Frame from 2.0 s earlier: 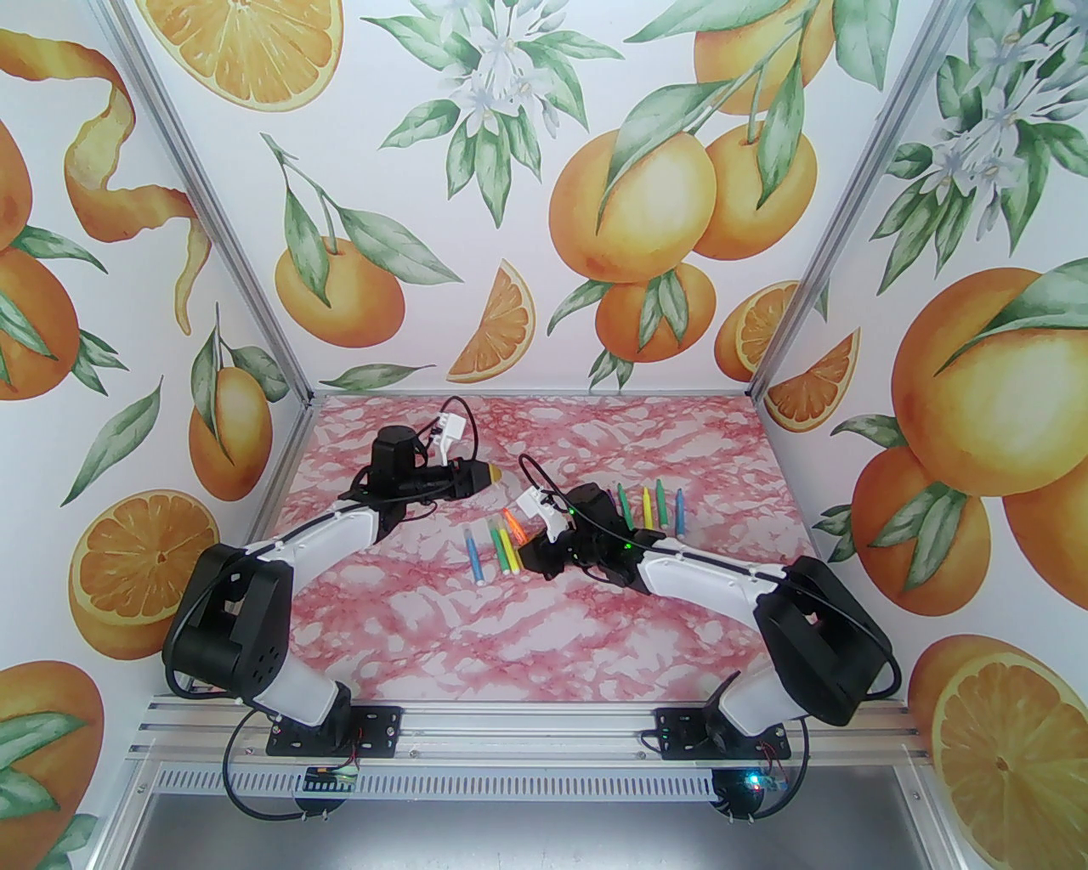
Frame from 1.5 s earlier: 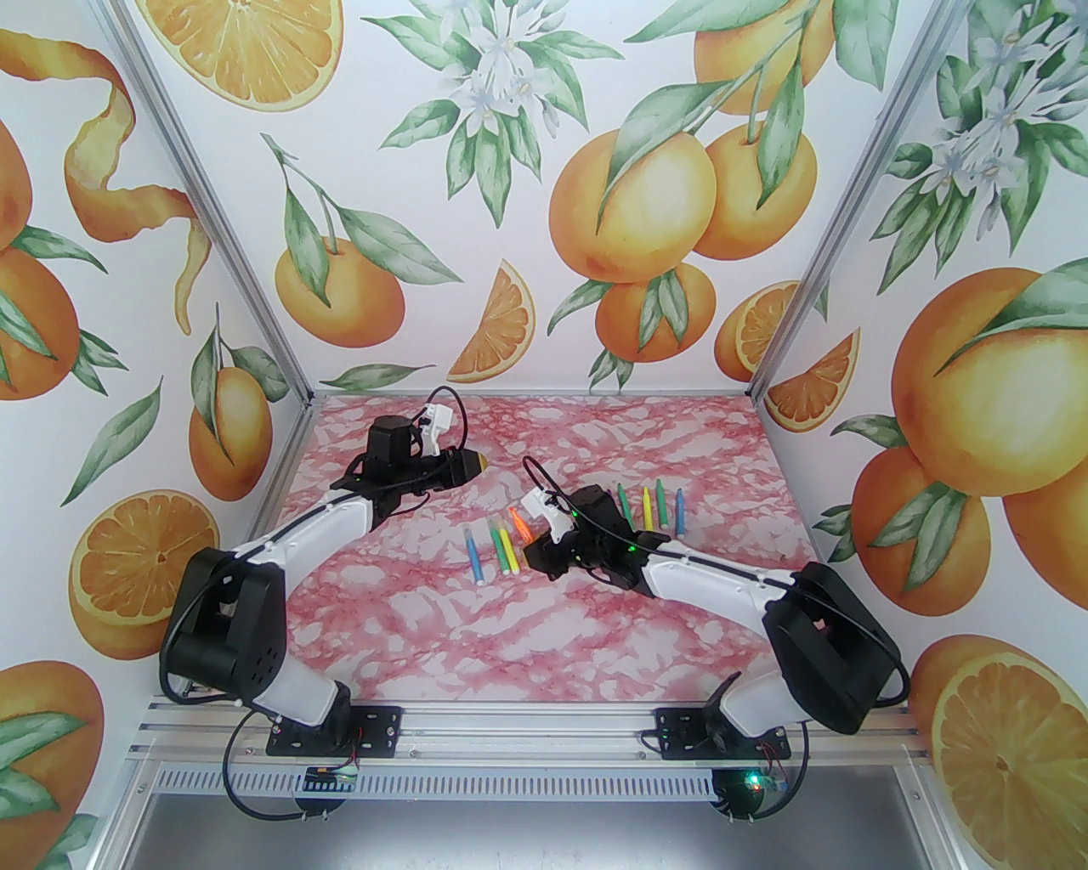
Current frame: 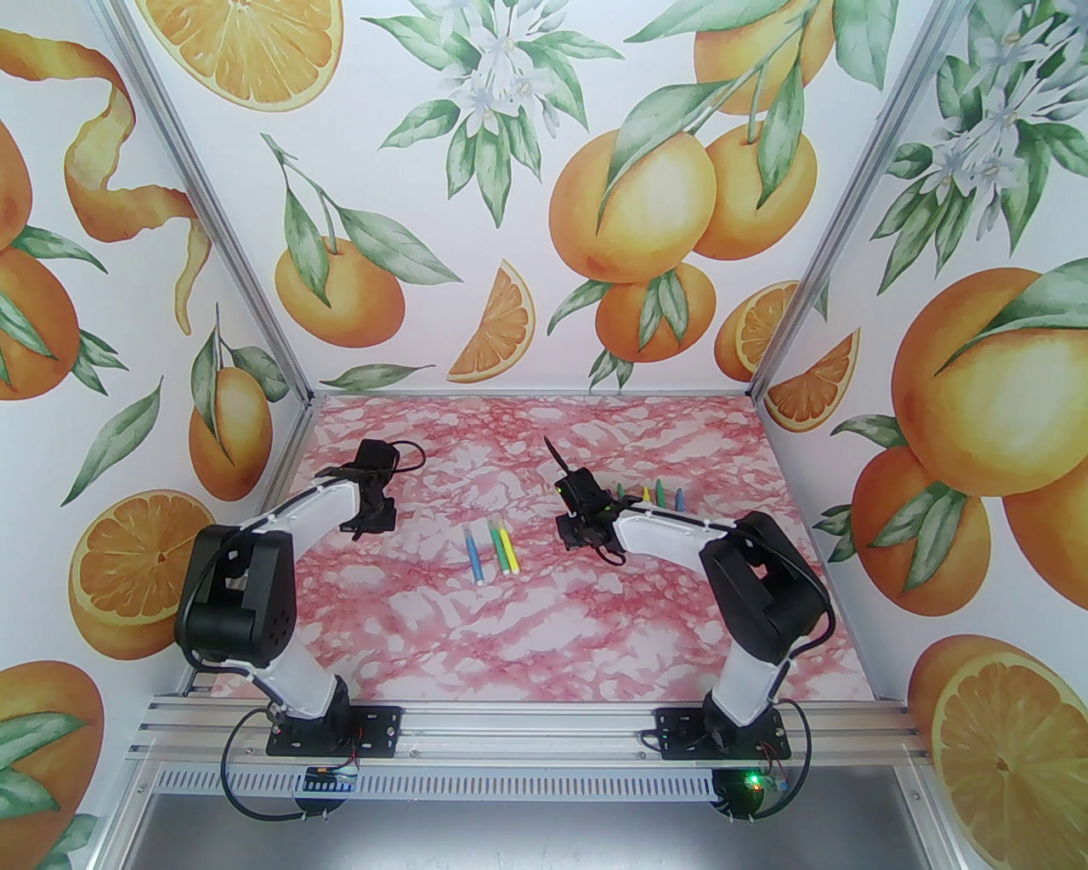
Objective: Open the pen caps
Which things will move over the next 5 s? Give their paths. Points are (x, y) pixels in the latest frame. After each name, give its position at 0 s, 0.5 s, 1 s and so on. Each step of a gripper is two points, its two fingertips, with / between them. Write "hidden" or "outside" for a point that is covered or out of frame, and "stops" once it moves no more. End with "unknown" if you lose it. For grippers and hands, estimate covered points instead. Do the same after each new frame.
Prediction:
left gripper: (384, 525)/(384, 520) (374, 532)/(374, 527) (375, 532)/(375, 526) (379, 531)/(379, 520) (391, 520)/(391, 507) (408, 504)/(407, 490) (418, 495)/(416, 481) (425, 490)/(422, 477) (432, 488)/(428, 475) (439, 490)/(436, 476) (447, 492)/(444, 477)
right gripper: (566, 534)/(573, 532) (570, 535)/(577, 534) (574, 535)/(582, 533) (573, 534)/(585, 532) (551, 537)/(564, 533) (521, 543)/(535, 538) (509, 547)/(523, 543) (504, 550)/(518, 547) stops

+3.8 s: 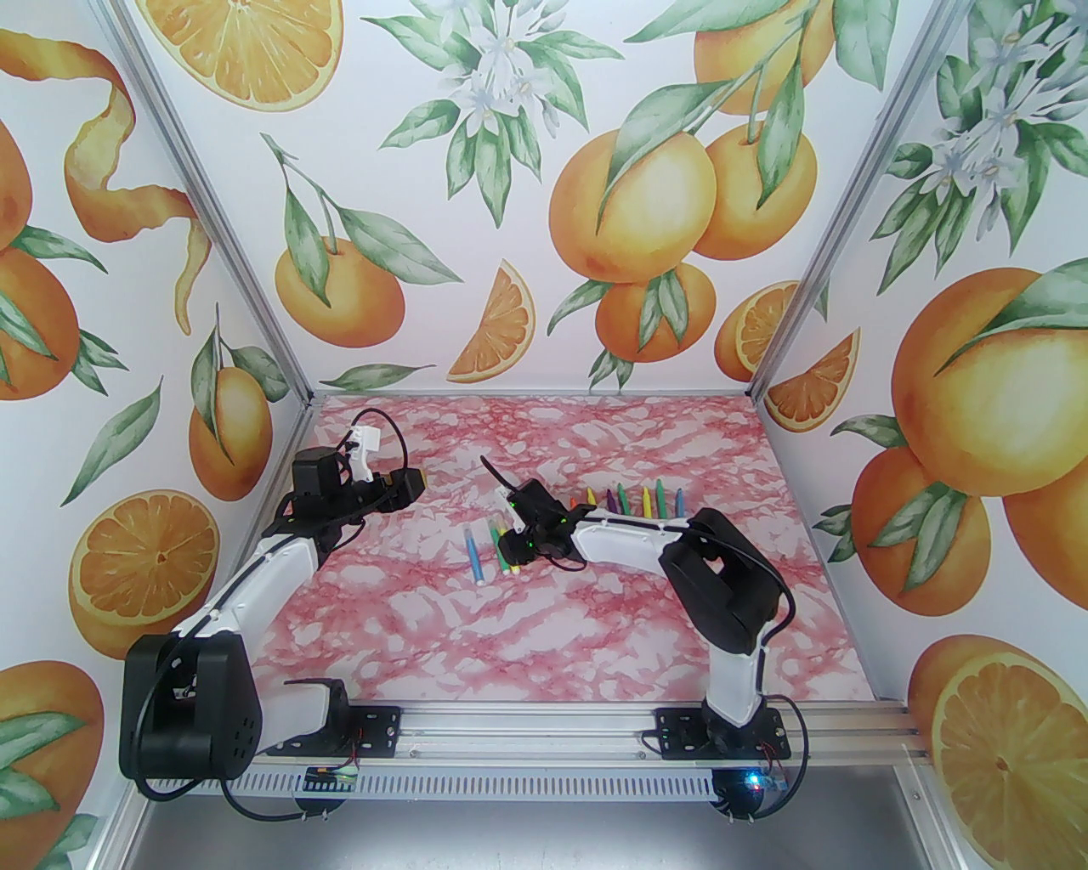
yellow marker pen: (508, 547) (509, 545) (510, 543) (510, 539) (511, 527) (512, 514) (508, 528) (534, 528) (556, 523) hidden hidden
left gripper: (428, 488)/(425, 474) (436, 489)/(433, 475) (444, 491)/(441, 476) (455, 492)/(452, 477) (478, 491)/(474, 477) (500, 490)/(497, 476) (513, 485)/(511, 477) (509, 488)/(506, 478) (501, 490)/(497, 477) (493, 487)/(490, 474) (490, 486)/(487, 474)
right gripper: (501, 552)/(515, 549) (505, 553)/(516, 549) (508, 553)/(516, 550) (511, 552)/(518, 549) (514, 542)/(521, 539) (518, 532)/(525, 529) (520, 531)/(528, 528) (525, 531)/(536, 527) (538, 532)/(552, 528) (554, 535)/(567, 532) (557, 537)/(571, 534)

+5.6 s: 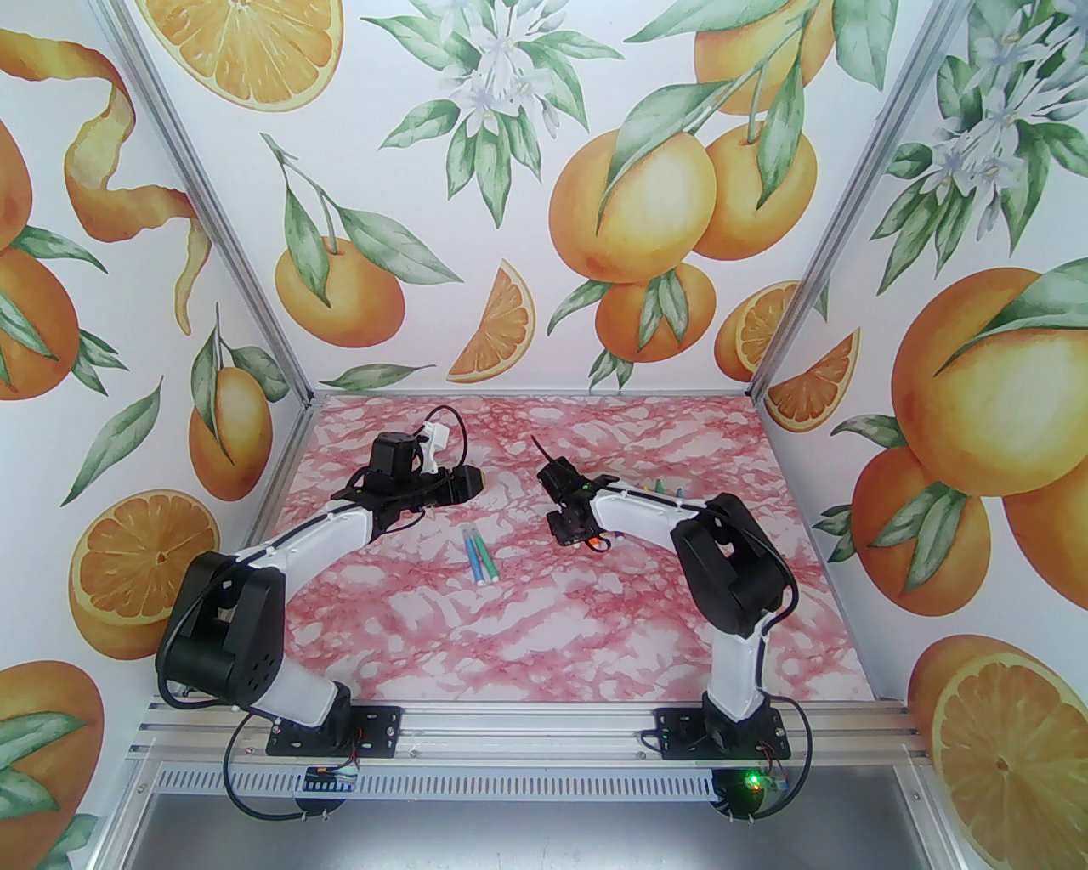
yellow marker pen: hidden (569, 522) (573, 522) (553, 516) (534, 510) (522, 507) (522, 508) (522, 508) (522, 505) (524, 508) (534, 519)
left gripper: (488, 486)/(484, 474) (481, 488)/(478, 474) (479, 488)/(476, 474) (493, 487)/(490, 474) (507, 486)/(503, 474) (515, 486)/(513, 474) (517, 484)/(515, 473) (517, 484)/(515, 472) (519, 481)/(517, 474) (519, 479)/(517, 474) (504, 474)/(503, 469)
right gripper: (559, 537)/(573, 534) (564, 532)/(576, 530) (569, 530)/(576, 528) (553, 527)/(560, 525) (537, 524)/(544, 521) (527, 522)/(533, 519) (526, 523)/(532, 520) (525, 523)/(532, 520) (522, 522)/(529, 518) (525, 522)/(532, 518) (535, 532)/(542, 528)

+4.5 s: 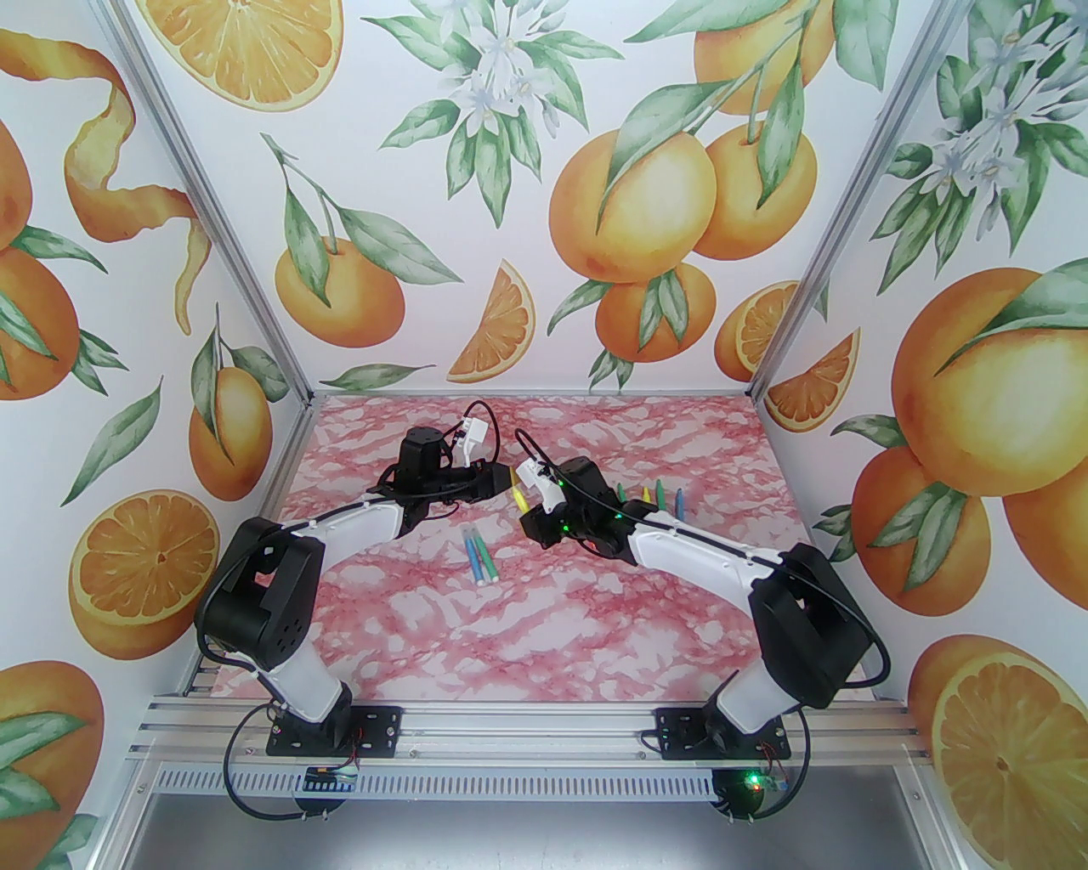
yellow marker pen: (524, 508) (534, 519) (543, 529) (558, 516) (567, 513) (571, 517) (571, 519) (571, 521) (573, 524) hidden hidden
left gripper: (519, 479)/(517, 474) (504, 474)/(503, 469) (489, 468)/(488, 464) (457, 485)/(457, 480) (438, 506)/(438, 501) (432, 519)/(432, 514) (433, 529)/(433, 524) (436, 535)/(436, 526) (440, 533)/(441, 521) (442, 523)/(443, 509) (436, 514)/(436, 500)
right gripper: (525, 522)/(532, 518) (535, 532)/(542, 528) (545, 541)/(552, 538) (559, 532)/(566, 528) (567, 529)/(574, 526) (569, 532)/(576, 529) (569, 535)/(576, 531) (568, 535)/(577, 532) (566, 535)/(578, 531) (547, 536)/(561, 531) (509, 544)/(523, 539)

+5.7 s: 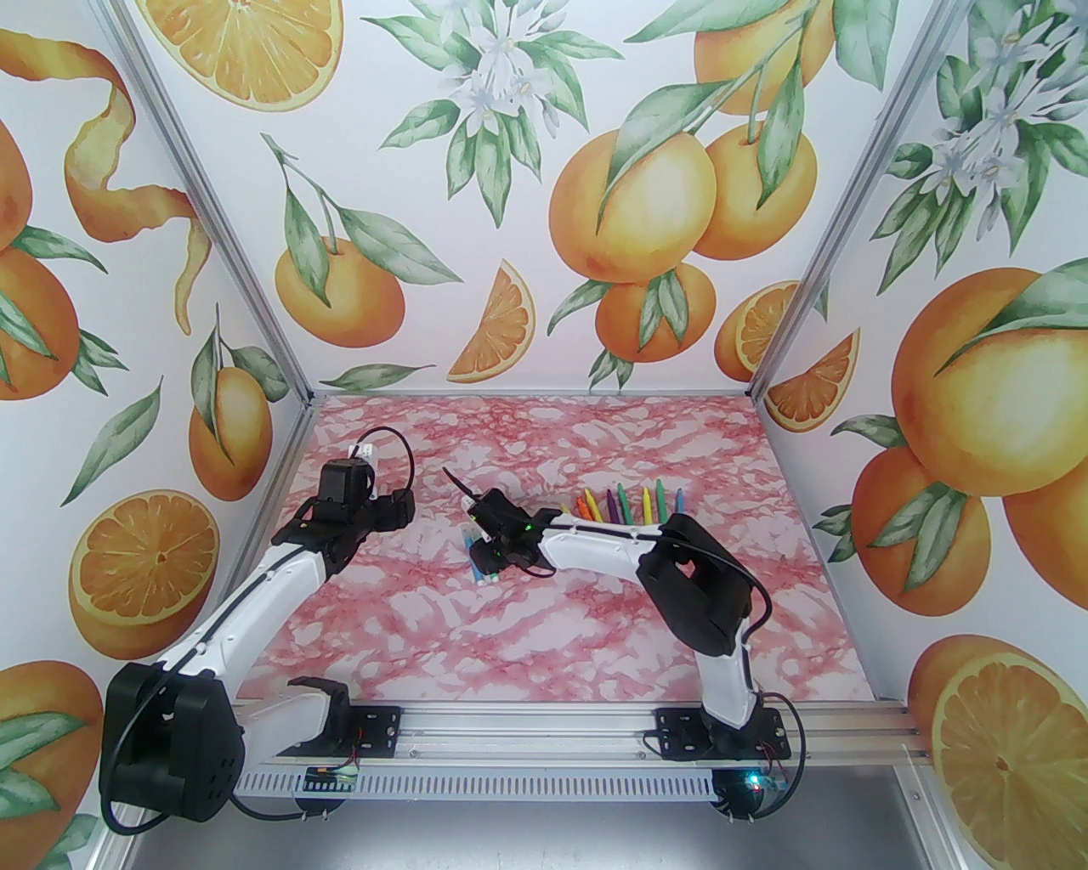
green marker pen: (484, 554) (484, 554) hidden hidden (503, 530) (502, 526) (500, 522) (501, 520) stops
left gripper: (415, 513)/(413, 500) (411, 511)/(410, 498) (416, 510)/(415, 496) (431, 508)/(429, 494) (445, 506)/(444, 493) (466, 503)/(464, 489) (487, 499)/(484, 485) (494, 498)/(491, 485) stops
right gripper: (478, 561)/(491, 556) (483, 568)/(493, 562) (488, 564)/(495, 561) (496, 553)/(503, 550) (505, 542)/(512, 539) (504, 539)/(511, 536) (503, 536)/(510, 532) stops

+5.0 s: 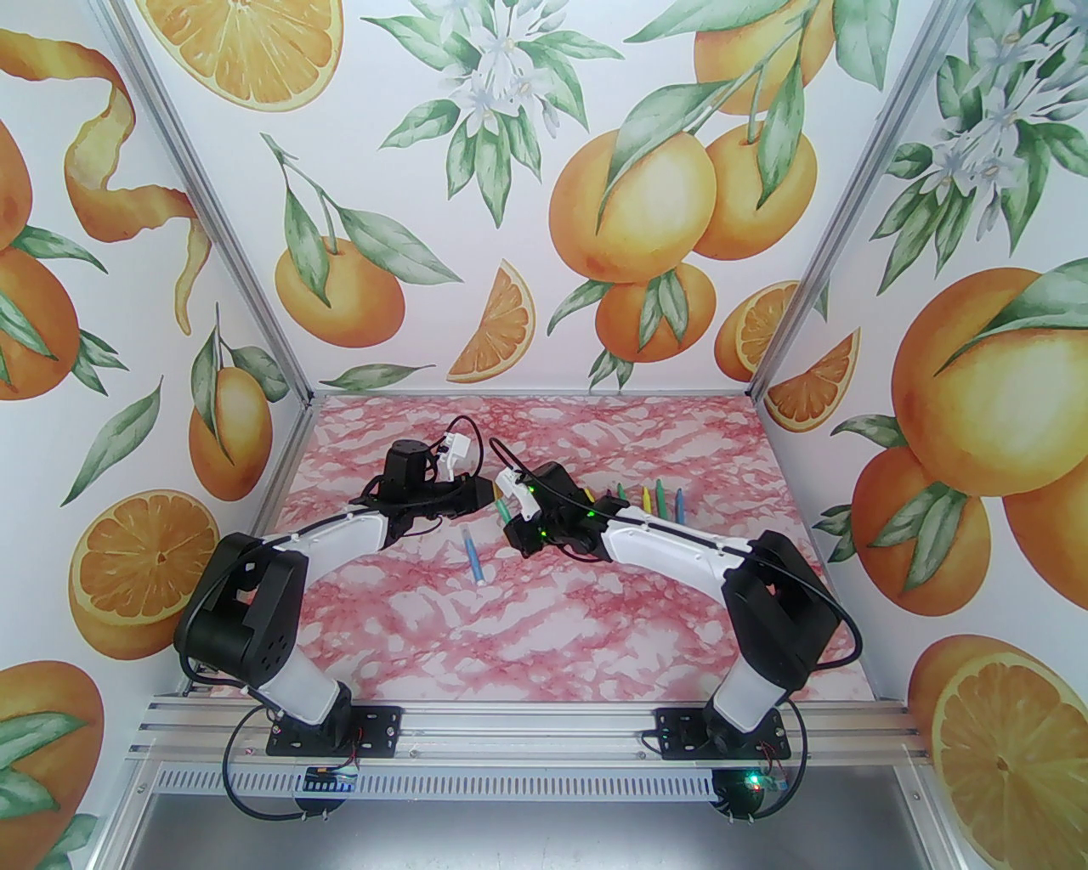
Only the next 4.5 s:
green marker pen: (505, 513) (507, 518) (507, 520) (503, 538) (493, 566) (493, 566) (493, 566) (495, 565) (509, 559) (532, 545)
left gripper: (500, 496)/(498, 486) (501, 496)/(501, 491) (500, 498)/(500, 493) (488, 485)/(488, 482) (471, 464)/(469, 460) (444, 485)/(444, 482) (428, 497)/(428, 492) (425, 508)/(425, 503) stops
right gripper: (507, 528)/(513, 525) (512, 534)/(519, 530) (512, 535)/(519, 532) (515, 548)/(522, 544) (525, 568)/(532, 564) (505, 552)/(519, 547) (484, 569)/(498, 566) (487, 569)/(499, 566) (504, 564)/(511, 562) (527, 549)/(534, 545)

